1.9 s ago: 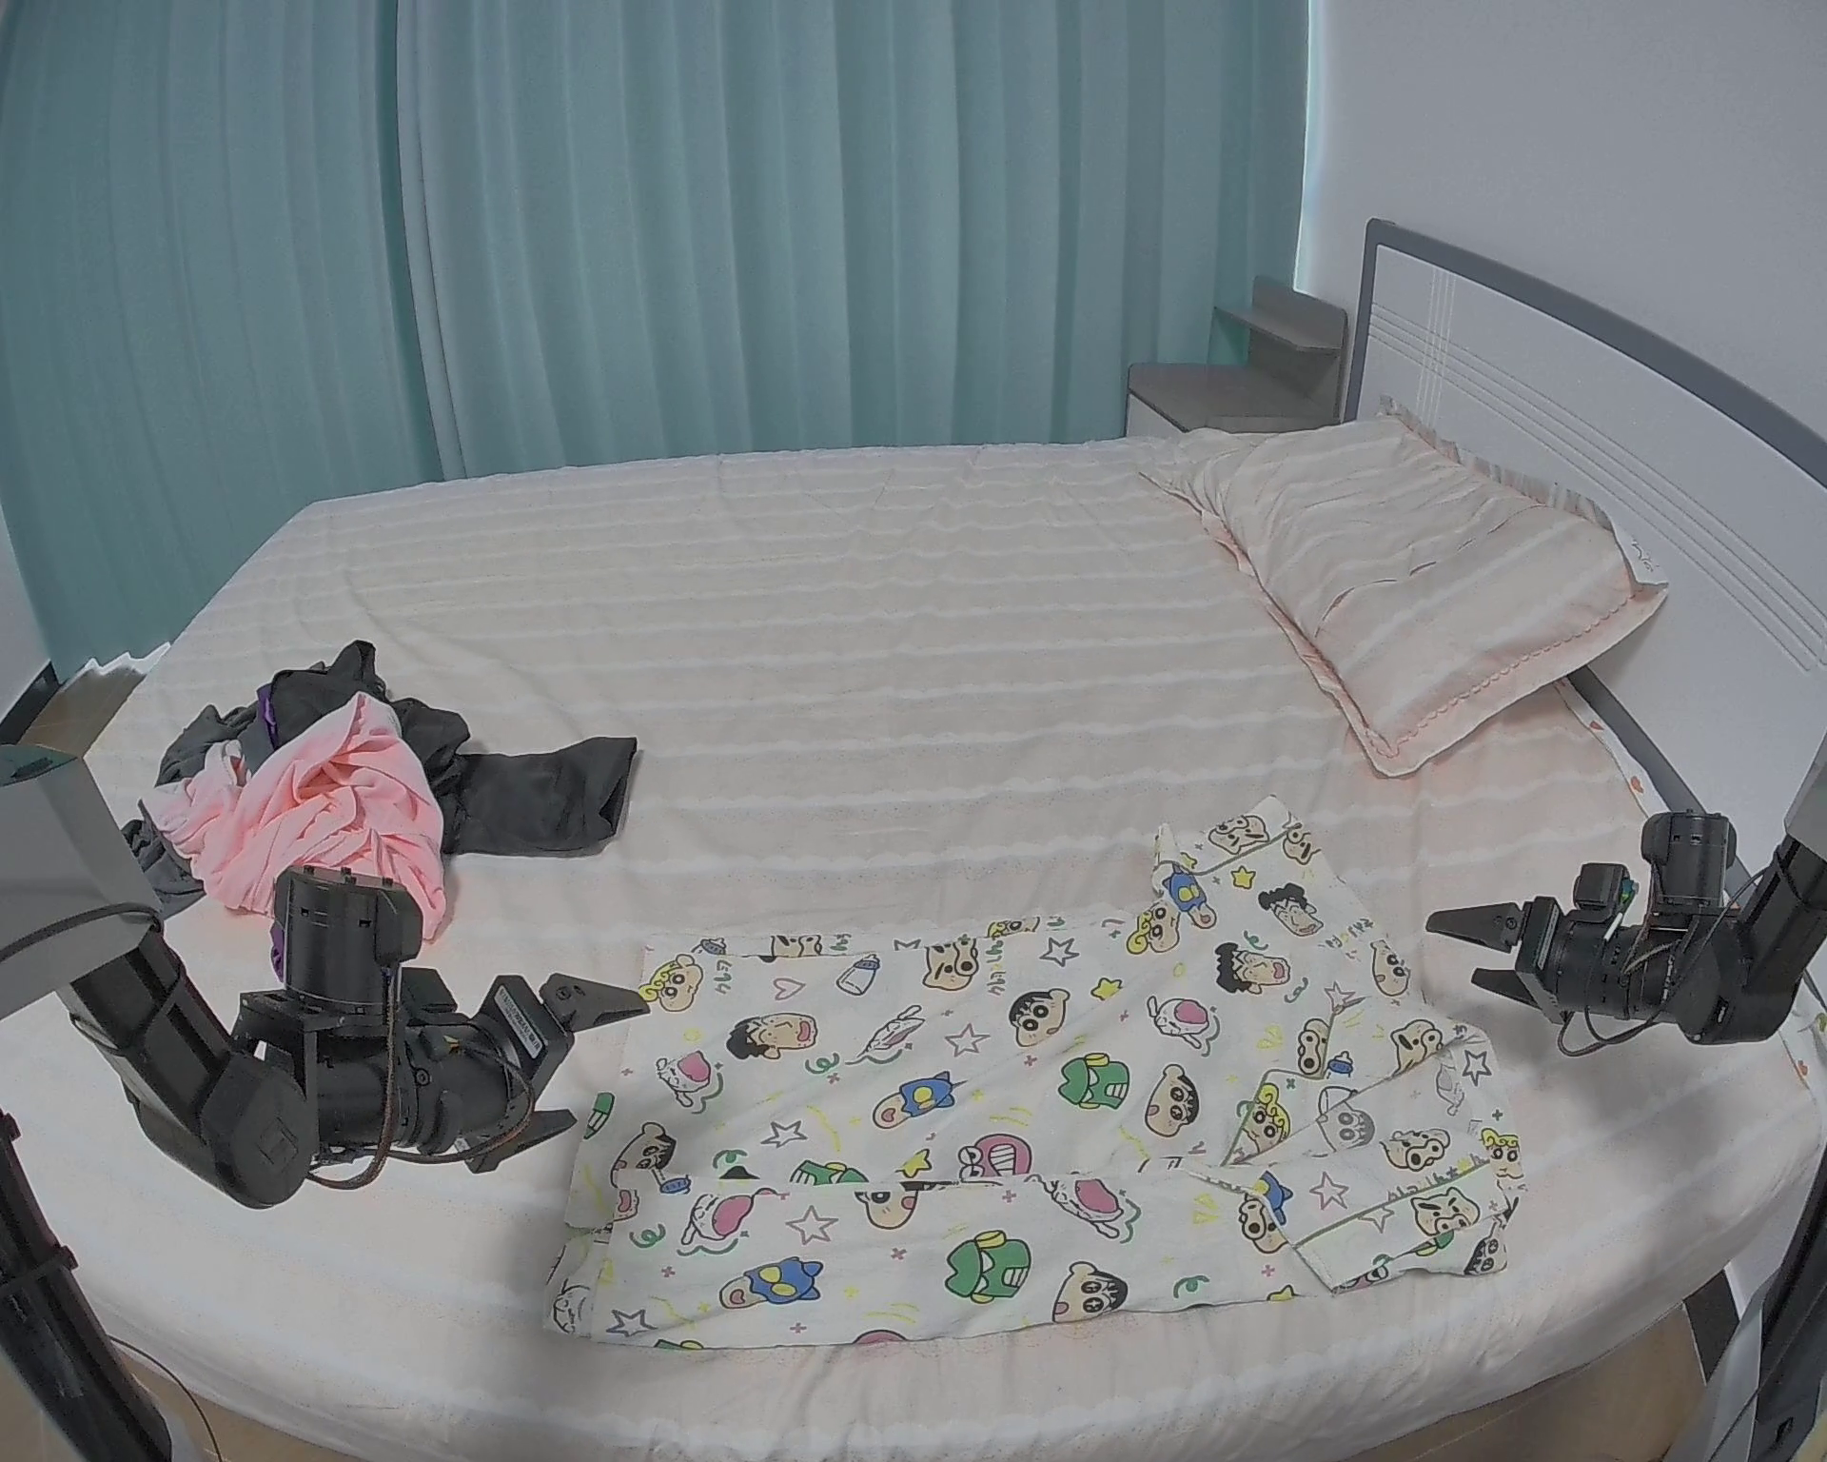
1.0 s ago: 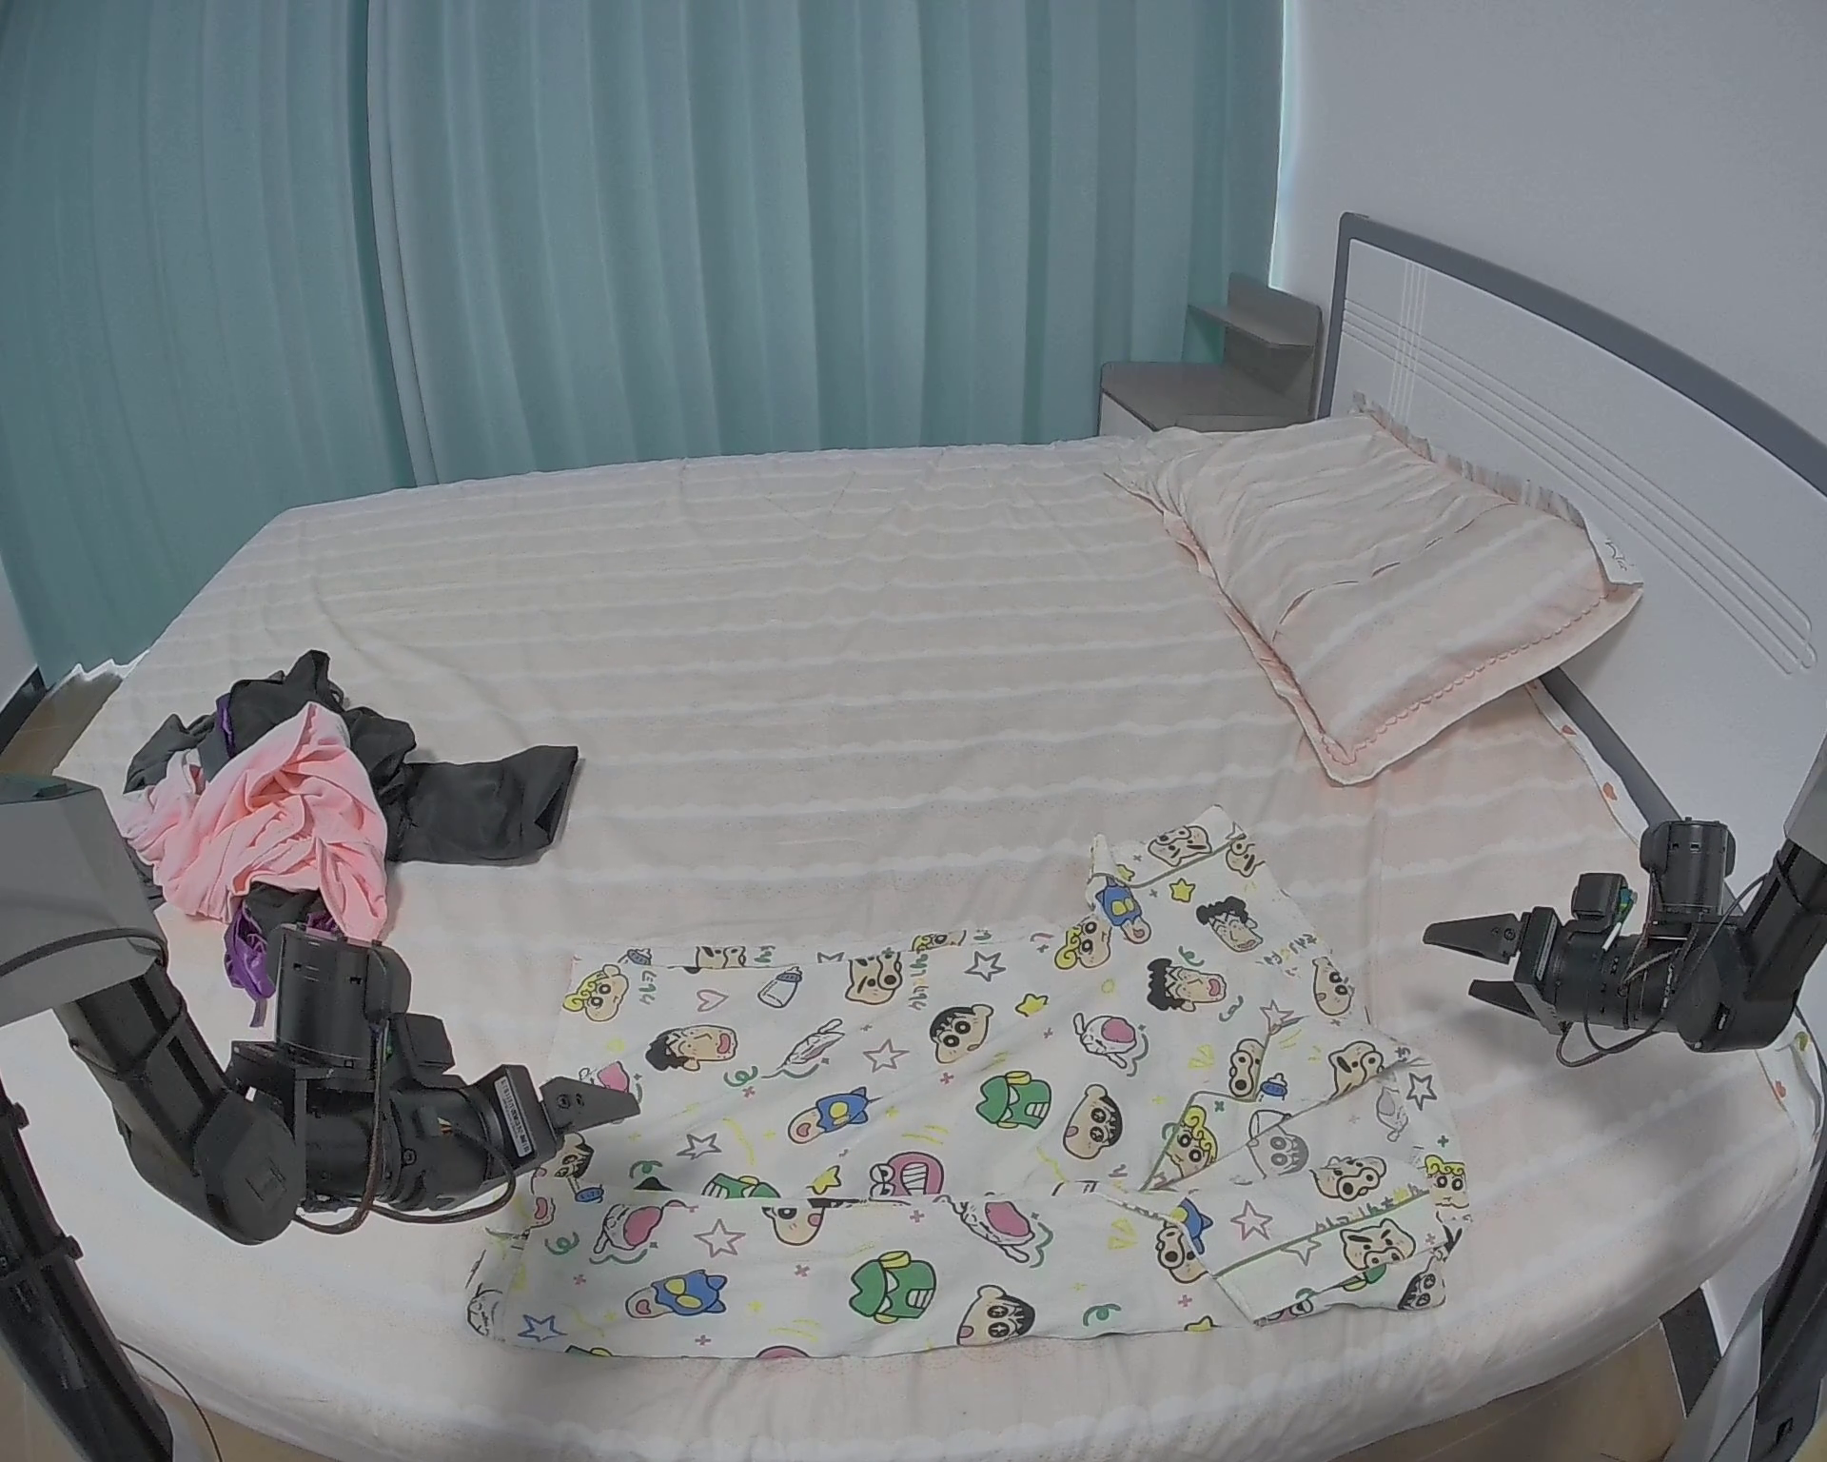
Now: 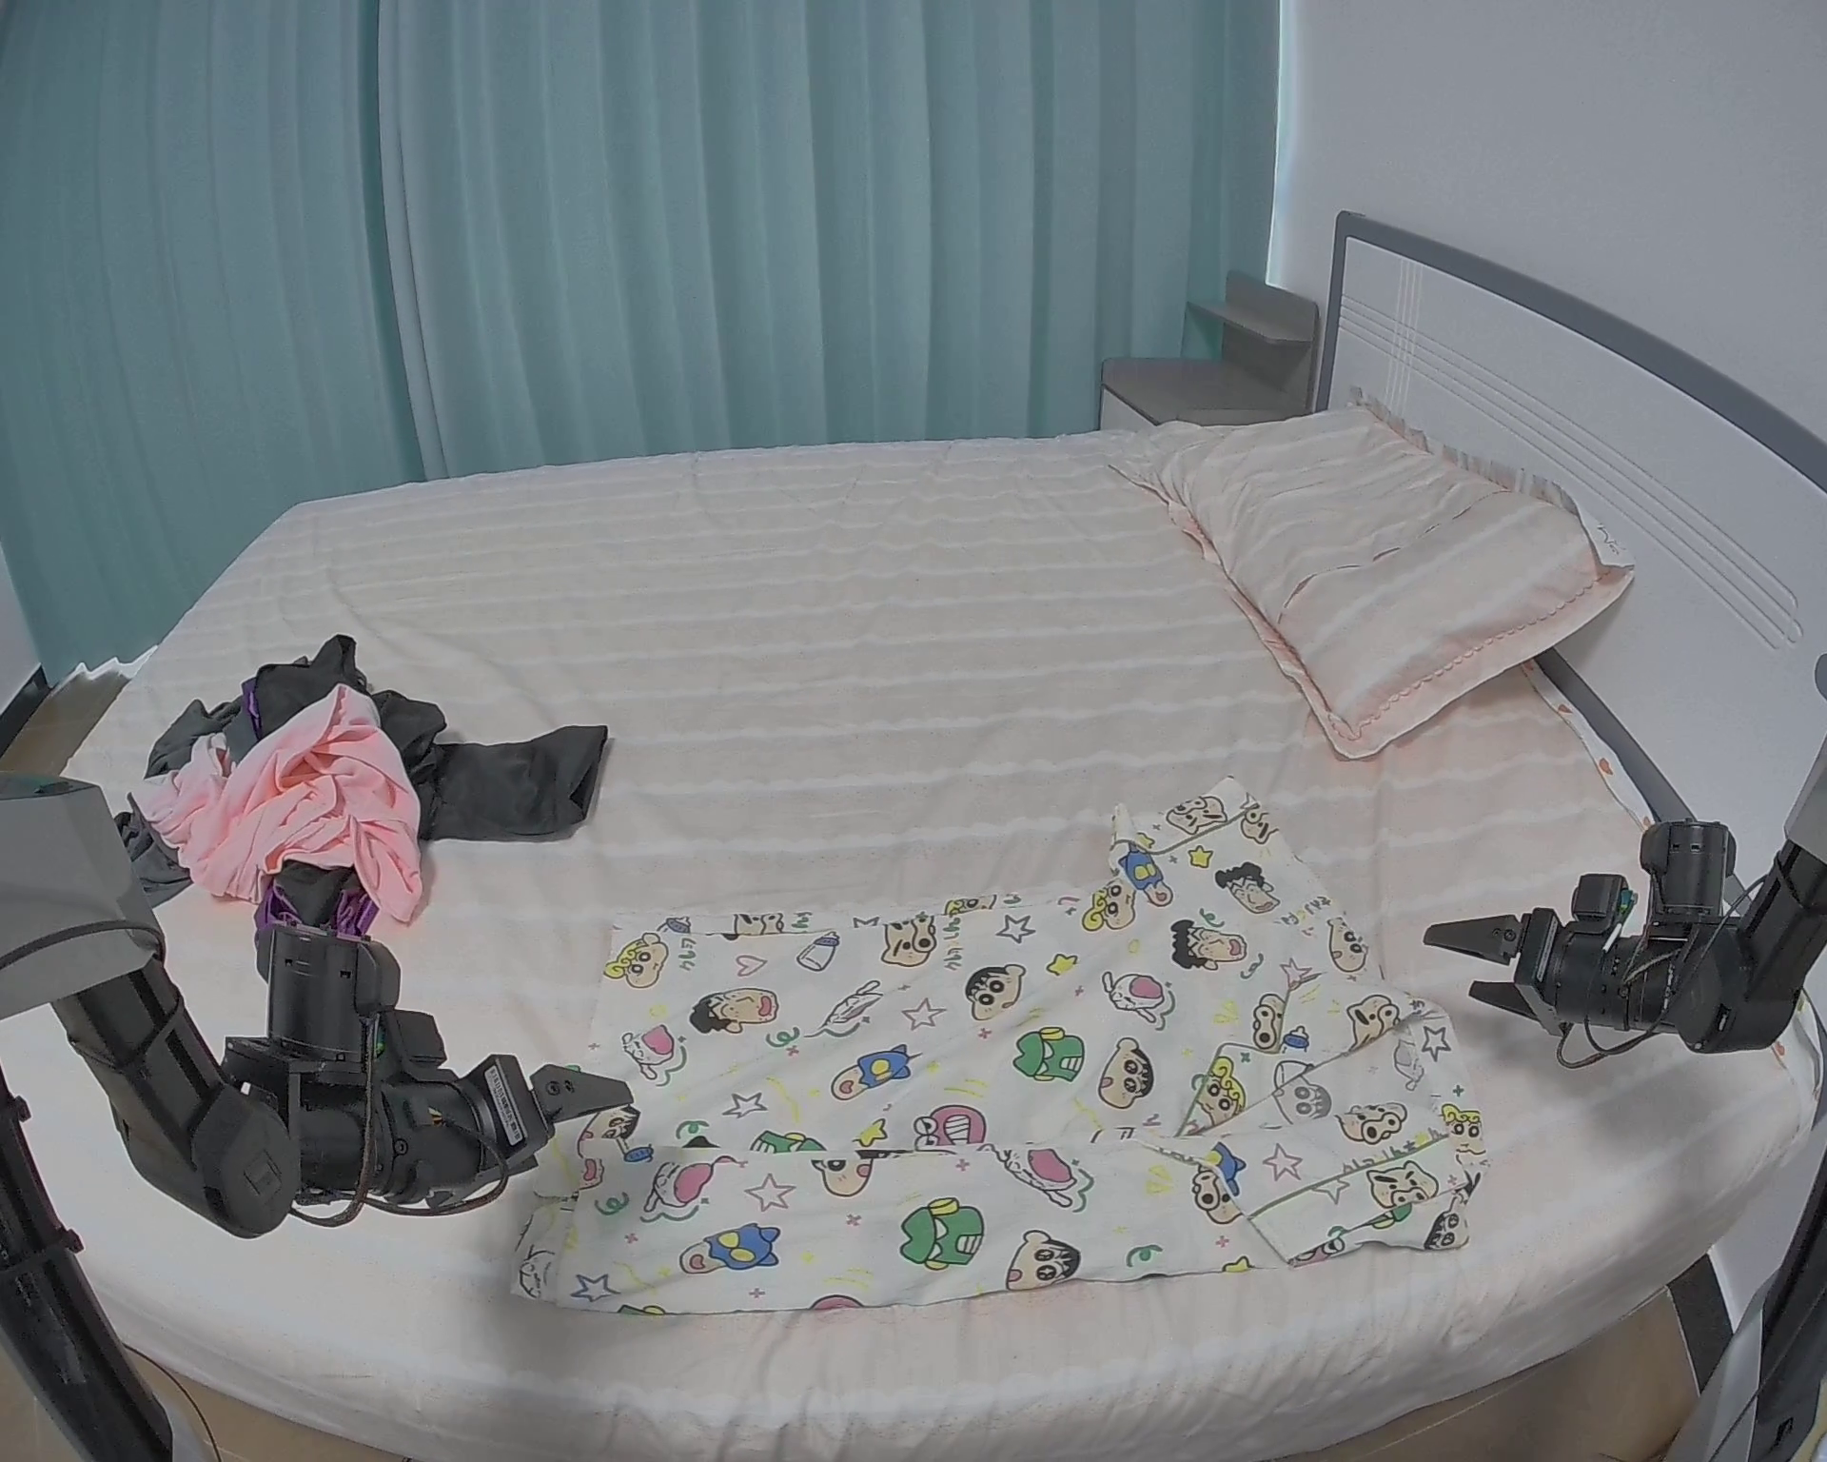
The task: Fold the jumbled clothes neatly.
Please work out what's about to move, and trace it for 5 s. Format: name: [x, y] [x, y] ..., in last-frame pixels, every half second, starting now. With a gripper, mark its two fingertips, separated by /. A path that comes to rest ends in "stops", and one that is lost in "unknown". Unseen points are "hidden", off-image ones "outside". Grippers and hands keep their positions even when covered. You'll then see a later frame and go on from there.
white cartoon-print pajama shirt: [1022, 1085] [1068, 1102] stops
robot's left gripper: [535, 1157]/[627, 1096] [613, 1173]/[719, 1140] [624, 1202]/[734, 1182] [667, 1215]/[673, 1214] [634, 1240]/[640, 1239] [609, 1246]/[656, 1239] [583, 1246]/[699, 1228] stops
robot's right gripper: [1427, 938]/[1471, 989] [1426, 939]/[1471, 990] [1426, 938]/[1470, 990] [1426, 938]/[1470, 990] [1426, 940]/[1470, 991] [1426, 943]/[1471, 993] [1424, 1006]/[1471, 1026] [1448, 1031]/[1482, 1046] [1409, 1105]/[1449, 1110] [1408, 1121]/[1450, 1125] [1427, 1124]/[1429, 1124]

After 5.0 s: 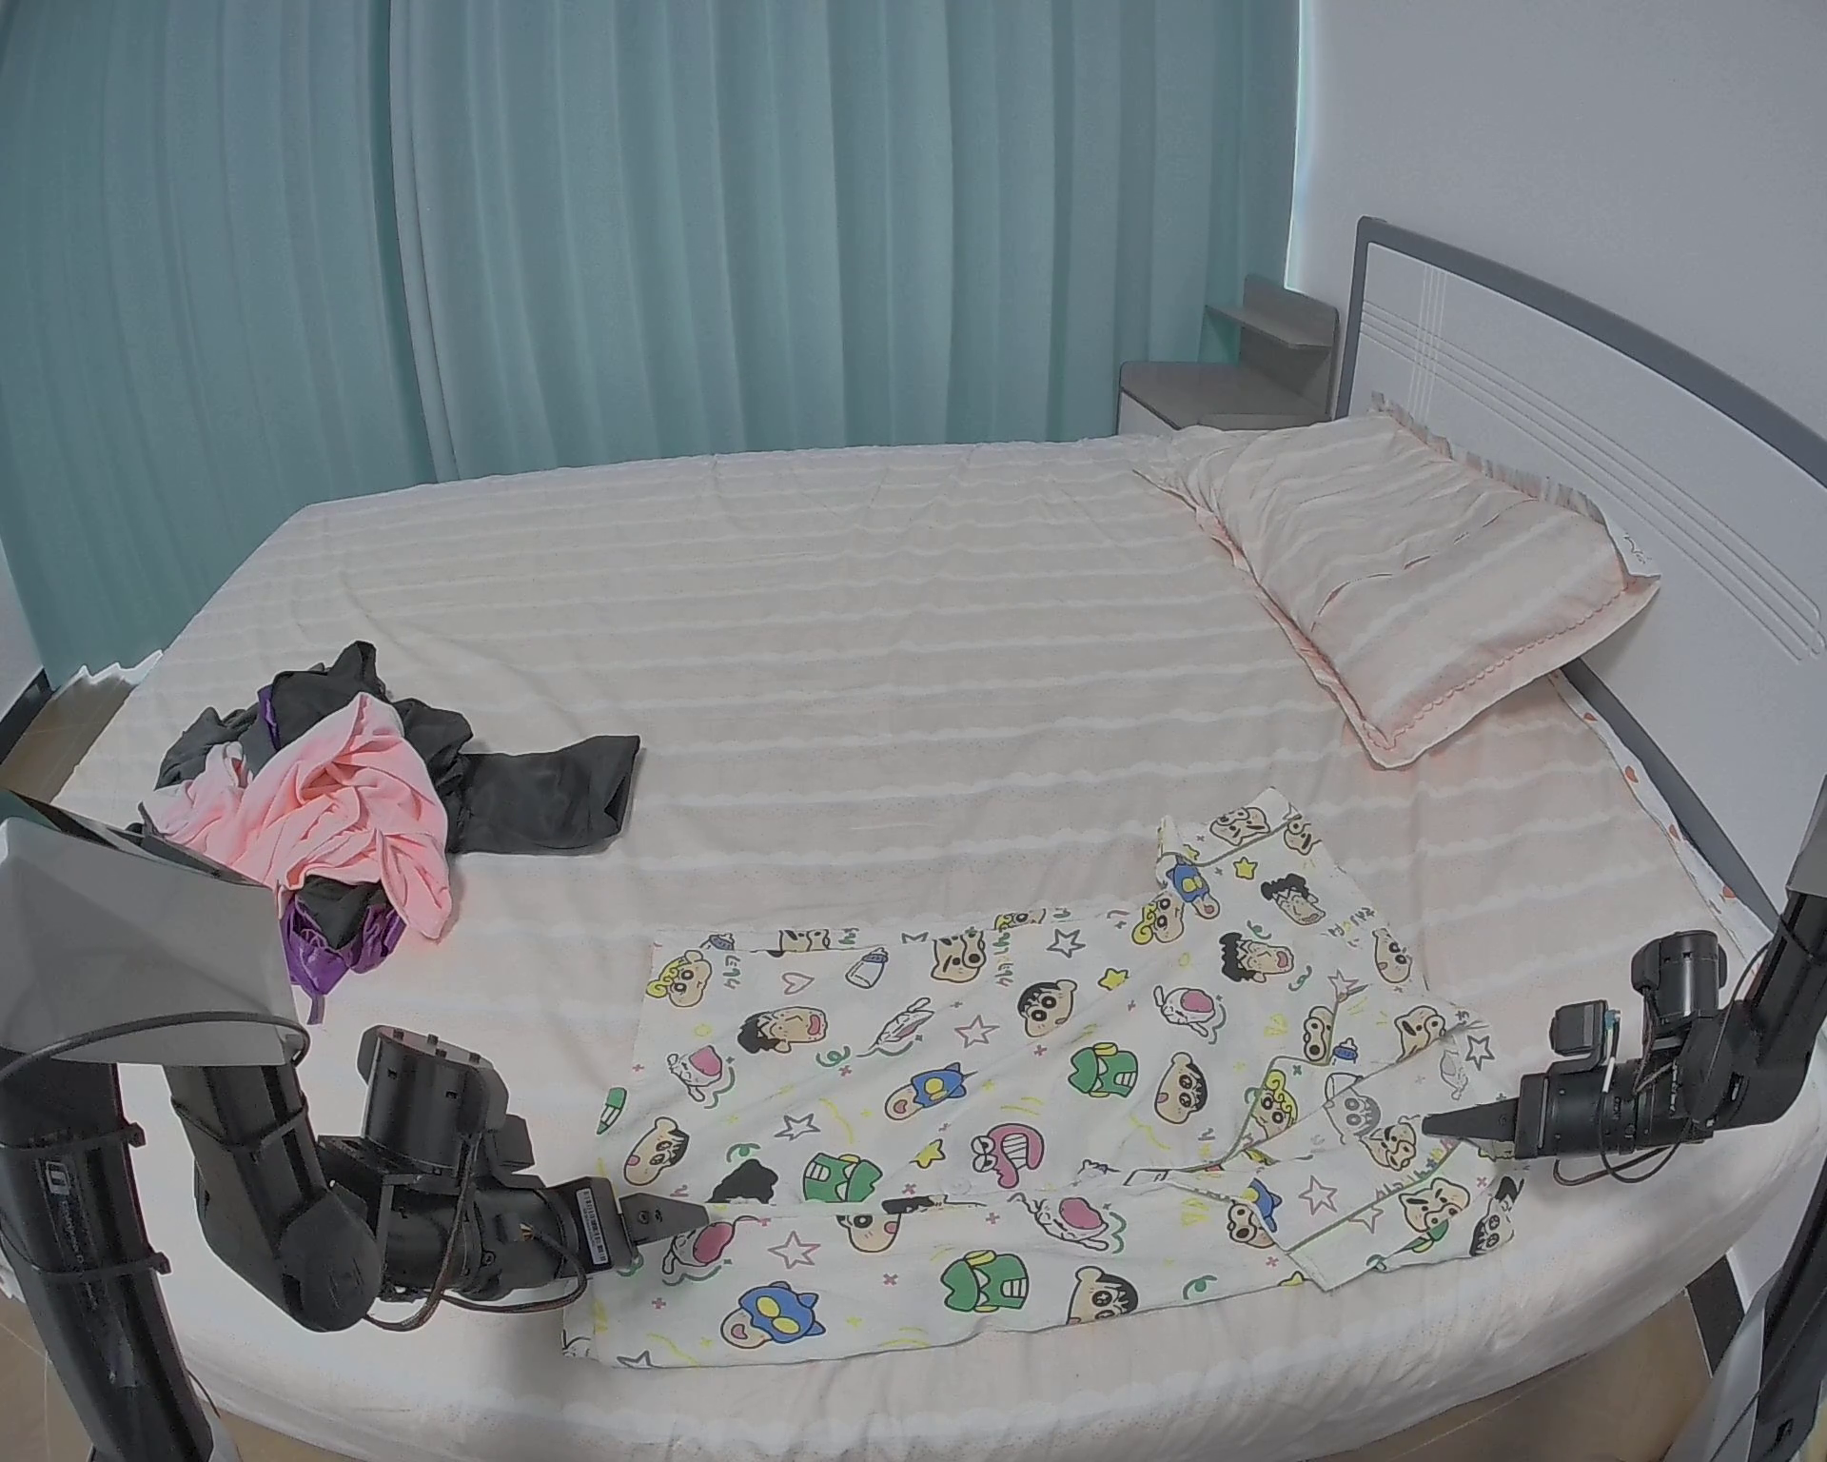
white cartoon-print pajama shirt: [1059, 1114] [1059, 1114] [1059, 1114] [1059, 1114] [1059, 1165] [1042, 1177] [1019, 1179] stops
robot's left gripper: [591, 1244]/[702, 1216] [595, 1233]/[702, 1195] [585, 1223]/[688, 1177] [528, 1162]/[617, 1099] [526, 1163]/[613, 1097] [544, 1185]/[634, 1120] [508, 1060]/[596, 985] [551, 973]/[643, 911] [620, 991]/[714, 937] [640, 988]/[724, 942] [657, 958]/[661, 955]
robot's right gripper: [1427, 1124]/[1429, 1124] [1441, 1089]/[1443, 1089] [1423, 1079]/[1467, 1081] [1429, 1042]/[1473, 1056] [1431, 1032]/[1474, 1049] [1431, 1032]/[1474, 1048] [1428, 991]/[1471, 1017] [1424, 979]/[1471, 1020] [1409, 965]/[1461, 1019] [1403, 975]/[1455, 1029] [1385, 941]/[1440, 993]

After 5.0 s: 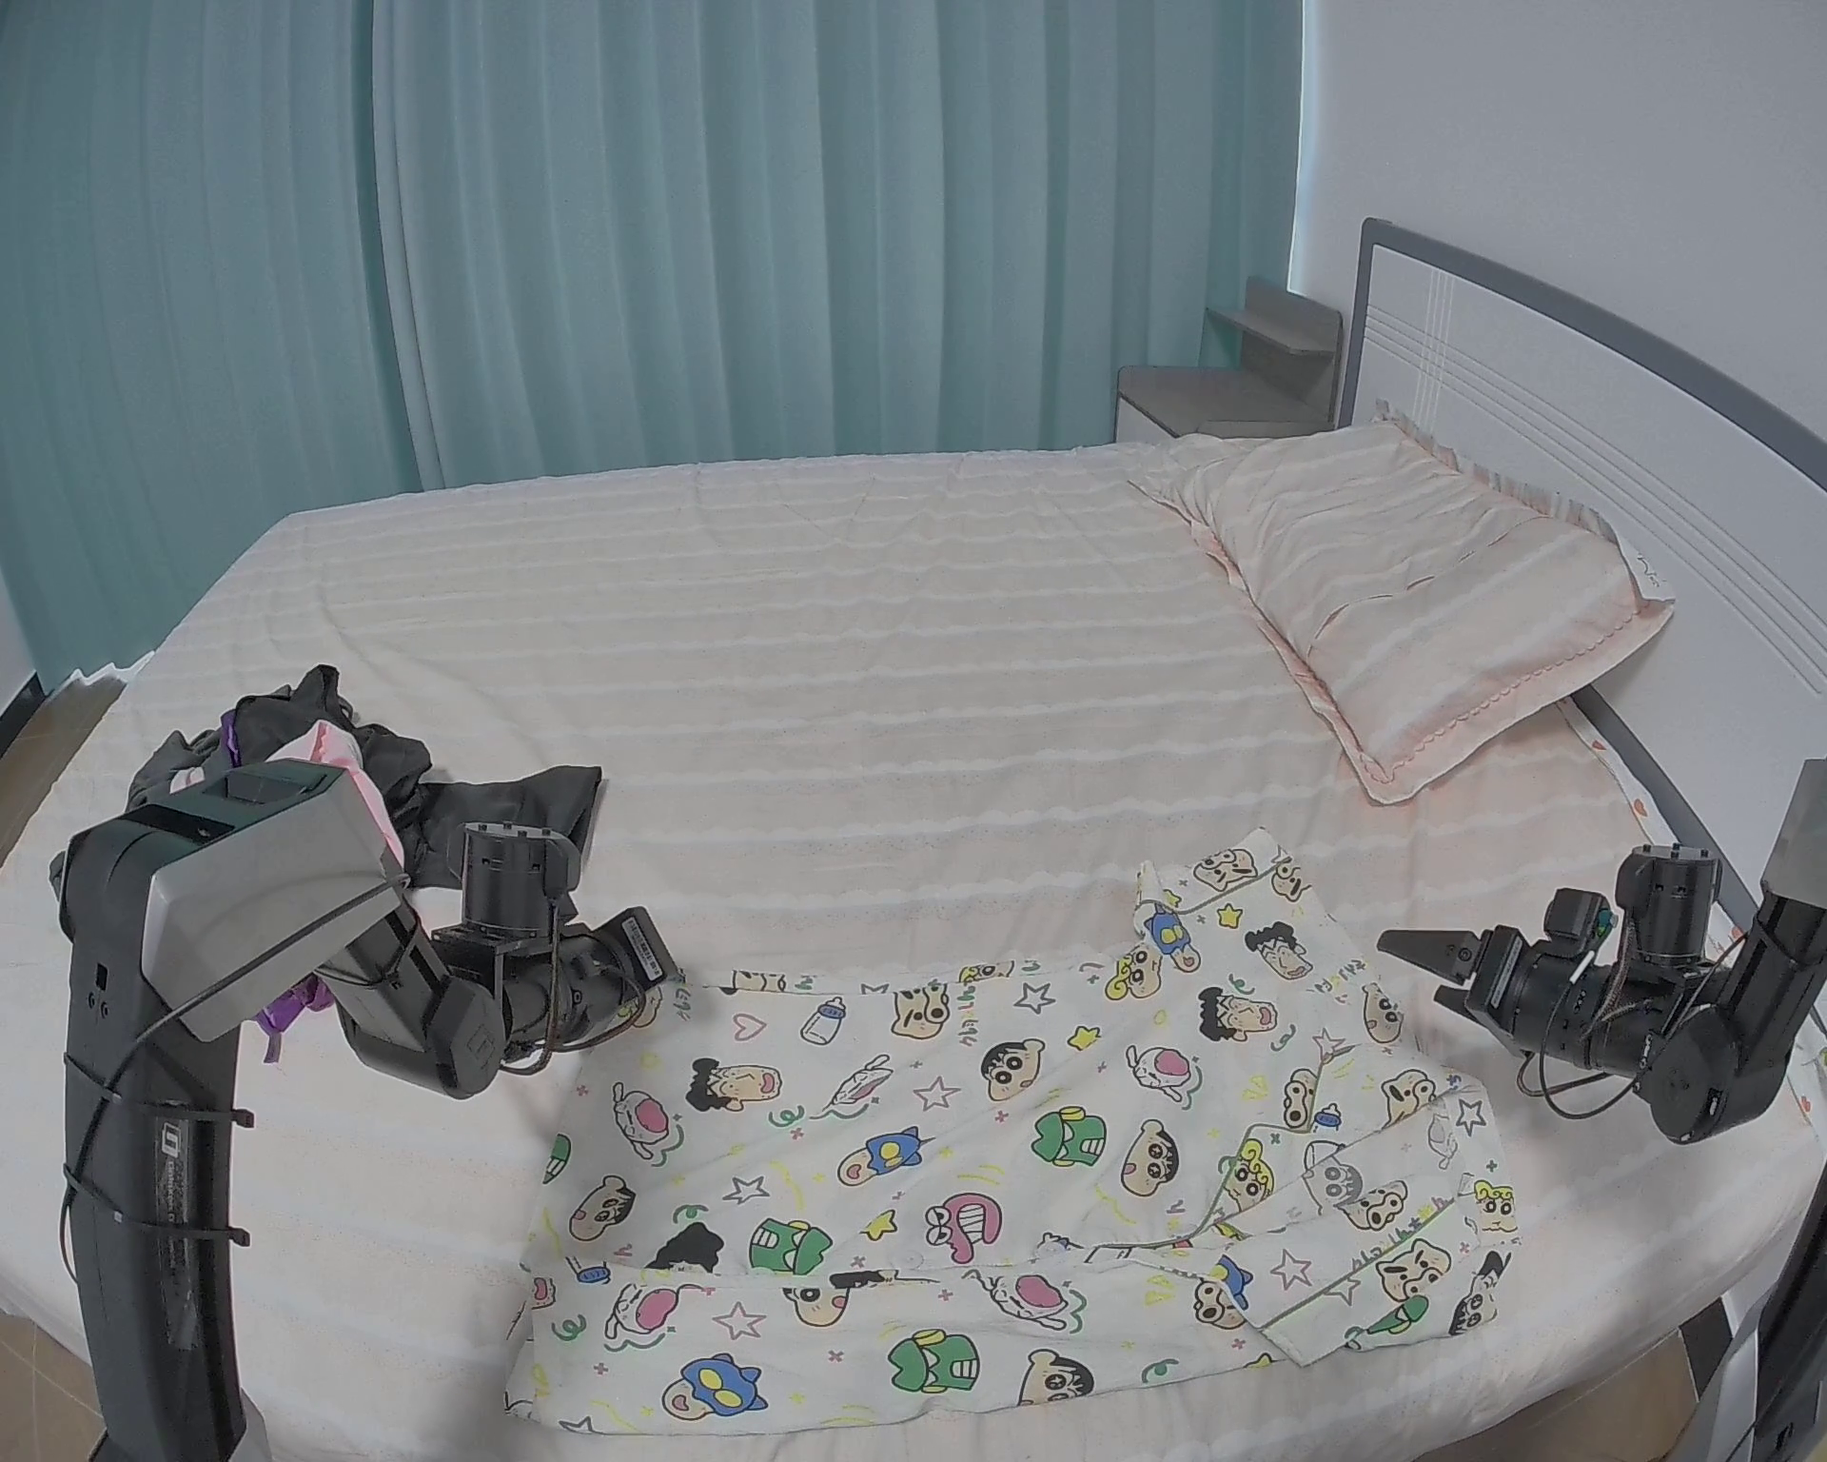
robot's left gripper: [657, 958]/[661, 955] [632, 910]/[636, 906] [626, 898]/[629, 895] [622, 906]/[626, 903] [618, 912]/[622, 909] [604, 907]/[608, 904] [604, 905]/[608, 902] [604, 905]/[608, 902] [603, 915]/[607, 911] [589, 887]/[593, 884] [585, 870]/[590, 867]
robot's right gripper: [1385, 941]/[1440, 993] [1340, 865]/[1400, 920] [1289, 856]/[1356, 908] [1240, 876]/[1315, 914] [1237, 917]/[1263, 924] [1272, 883]/[1276, 885] [1277, 881]/[1284, 883] [1235, 898]/[1305, 923] [1213, 928]/[1235, 934] [1248, 890]/[1252, 891] [1260, 877]/[1263, 878]

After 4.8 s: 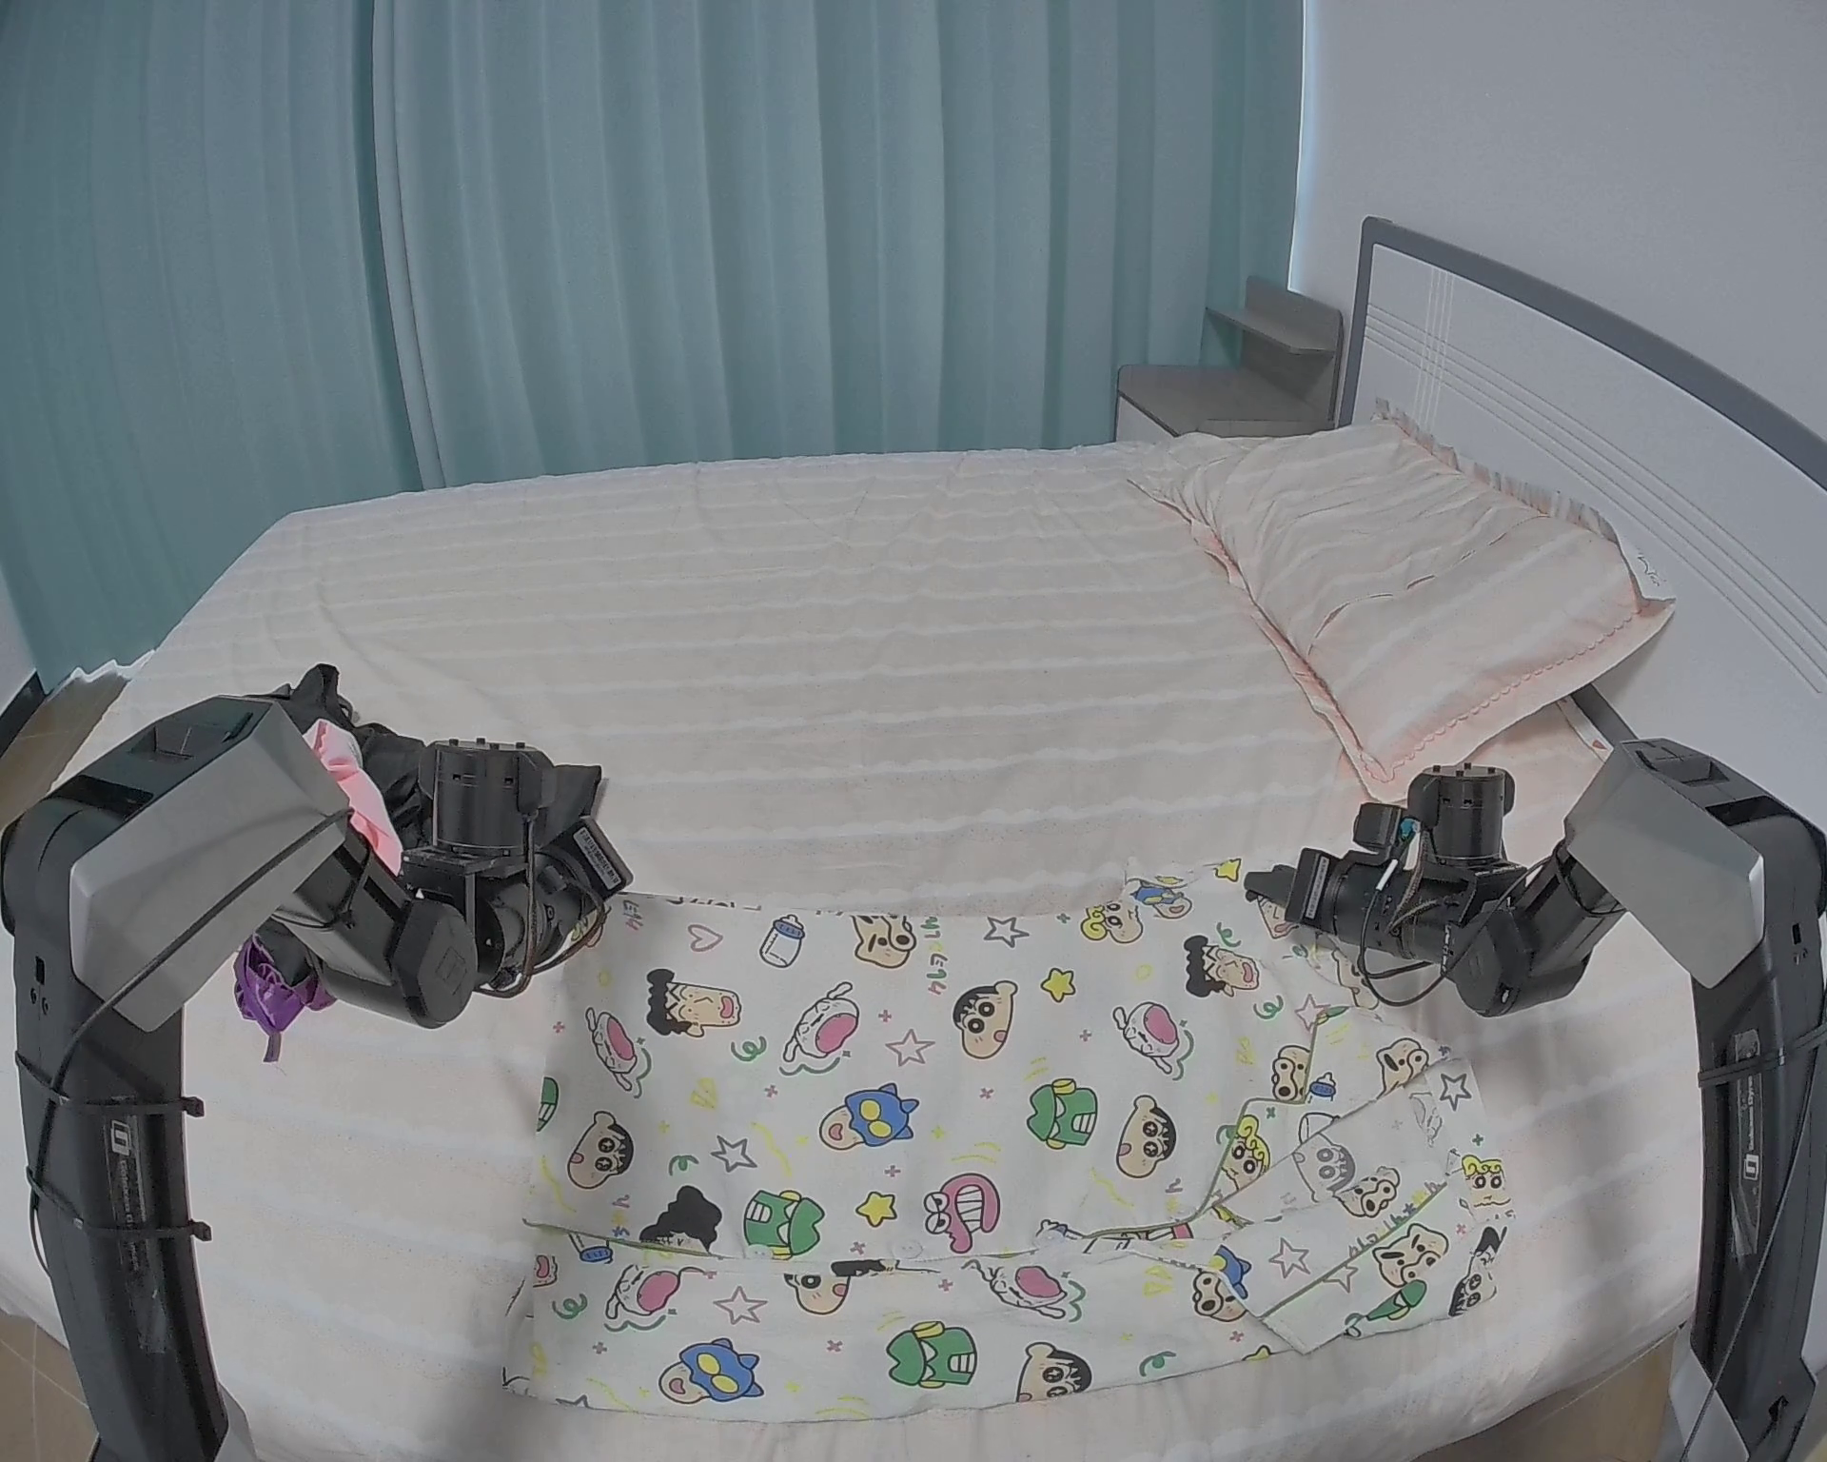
white cartoon-print pajama shirt: [1002, 1145] [1005, 1152] [1008, 1159] [1011, 1194] [1013, 1219] stops
robot's left gripper: [585, 875]/[589, 871] [584, 891]/[588, 887] [574, 929]/[579, 926] [560, 1008]/[565, 1005] [570, 1106]/[575, 1104] [567, 1158]/[573, 1157] [502, 1195]/[622, 1175] [484, 1183]/[590, 1138] [463, 1192]/[542, 1114] stops
robot's right gripper: [1257, 879]/[1260, 880] [1267, 884]/[1270, 885] [1291, 912]/[1294, 913] [1312, 985]/[1315, 985] [1325, 1096]/[1329, 1096] [1327, 1135]/[1330, 1133] [1306, 1164]/[1377, 1147] [1362, 1118]/[1429, 1116] [1384, 1122]/[1450, 1127] [1336, 1132]/[1397, 1131] [1387, 1150]/[1390, 1151]

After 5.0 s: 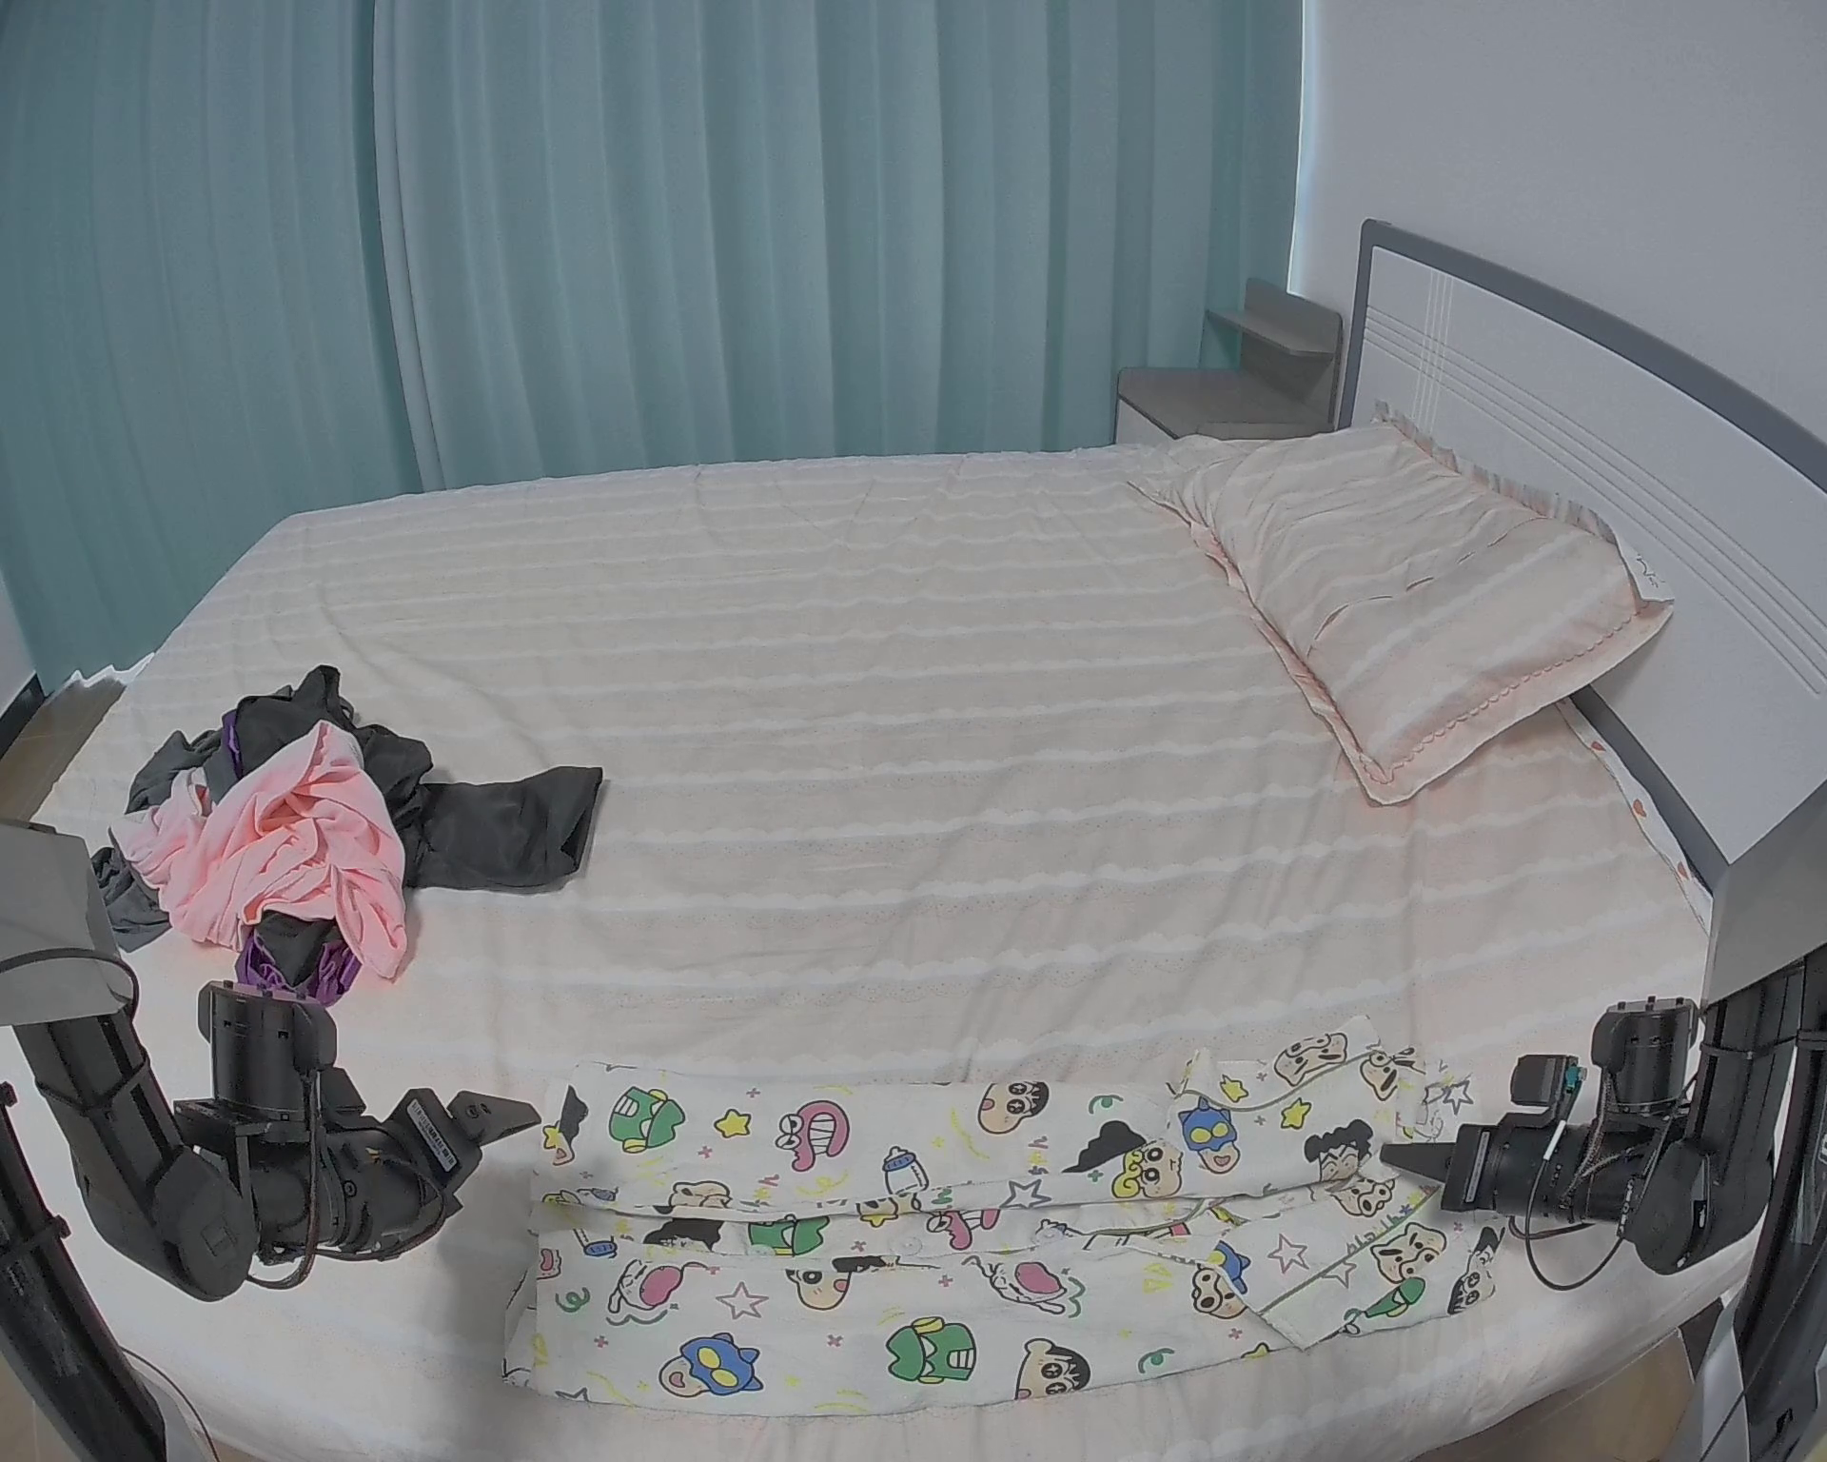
white cartoon-print pajama shirt: [1013, 1222] [1015, 1222] [1016, 1222] [1016, 1222] [1016, 1222] [1016, 1222] [1016, 1222] [1014, 1196] [1007, 1181] [1087, 1182] [1125, 1192]
robot's left gripper: [458, 1200]/[533, 1117] [458, 1204]/[533, 1121] [459, 1207]/[533, 1125] [471, 1213]/[543, 1131] [478, 1223]/[550, 1141] [478, 1230]/[550, 1149] [497, 1245]/[575, 1169] [509, 1260]/[589, 1184] [517, 1246]/[595, 1167] [516, 1235]/[592, 1156] [608, 1156]/[704, 1088]
robot's right gripper: [1387, 1150]/[1390, 1151] [1414, 1180]/[1417, 1181] [1408, 1143]/[1477, 1145] [1293, 1018]/[1375, 1036] [1202, 1059]/[1295, 1088] [1233, 1091]/[1325, 1121] [1290, 1021]/[1372, 1069] [1342, 994]/[1403, 1058] [1337, 996]/[1408, 1060] [1292, 1030]/[1370, 1098] [1293, 1025]/[1370, 1094]

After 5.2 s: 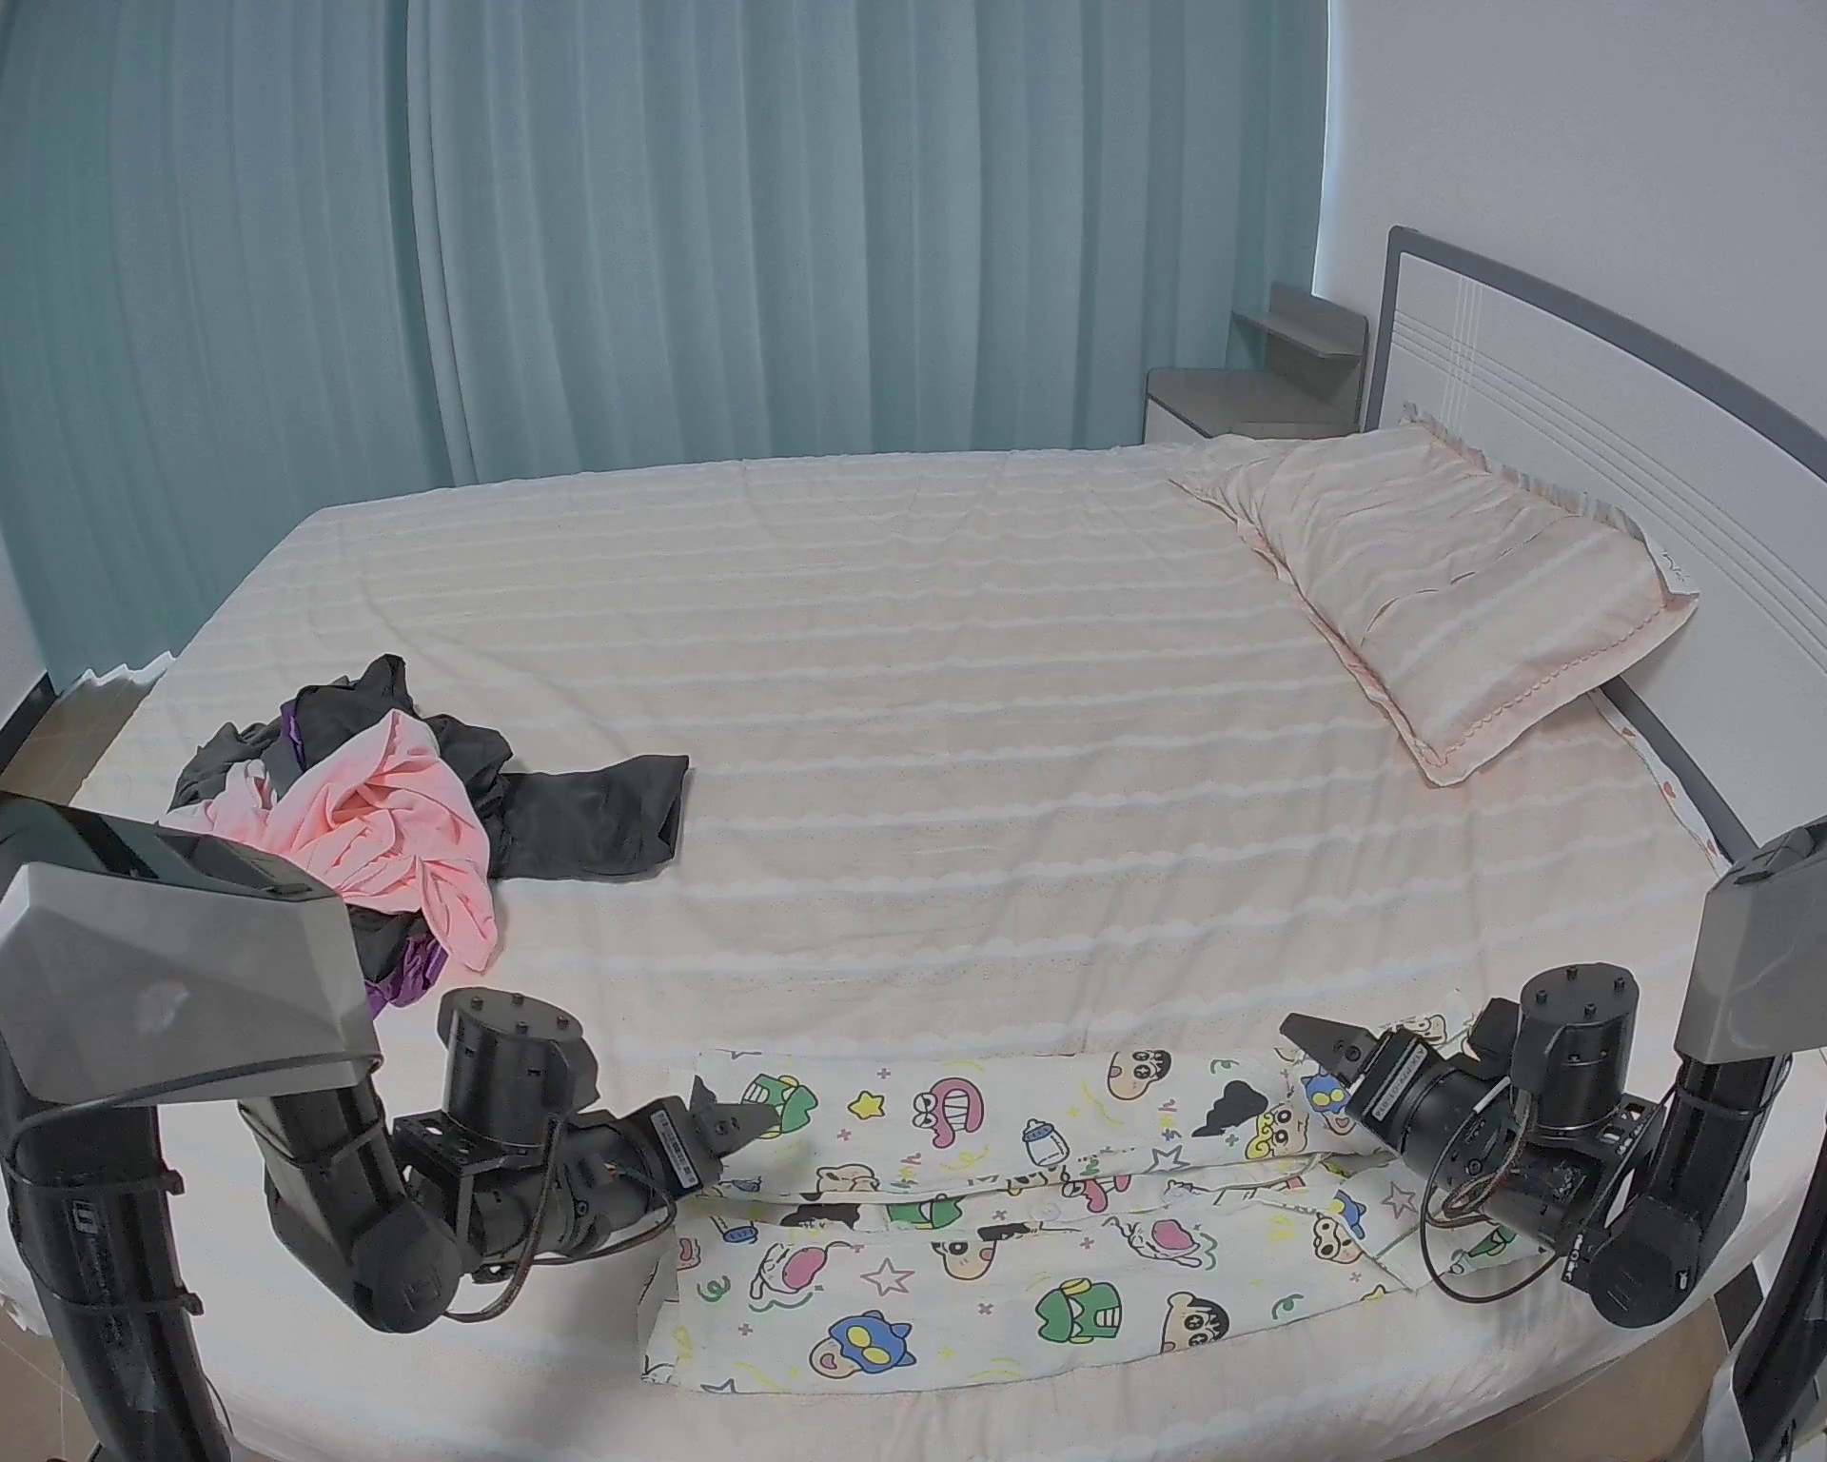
robot's left gripper: [662, 1167]/[770, 1115] [662, 1182]/[773, 1138] [700, 1162]/[706, 1160] [681, 1178]/[686, 1176] [637, 1223]/[731, 1193] [602, 1215]/[701, 1144] [590, 1219]/[686, 1146] [625, 1135]/[717, 1053] [666, 1085]/[775, 1030] [682, 1079]/[790, 1025] [710, 1074]/[747, 1056]
robot's right gripper: [1292, 1024]/[1369, 1093] [1290, 1025]/[1368, 1095] [1291, 1024]/[1368, 1094] [1292, 1021]/[1368, 1091] [1289, 1025]/[1366, 1094] [1296, 1002]/[1364, 1084] [1332, 1038]/[1401, 1118] [1356, 987]/[1422, 1073] [1354, 972]/[1421, 1059] stops

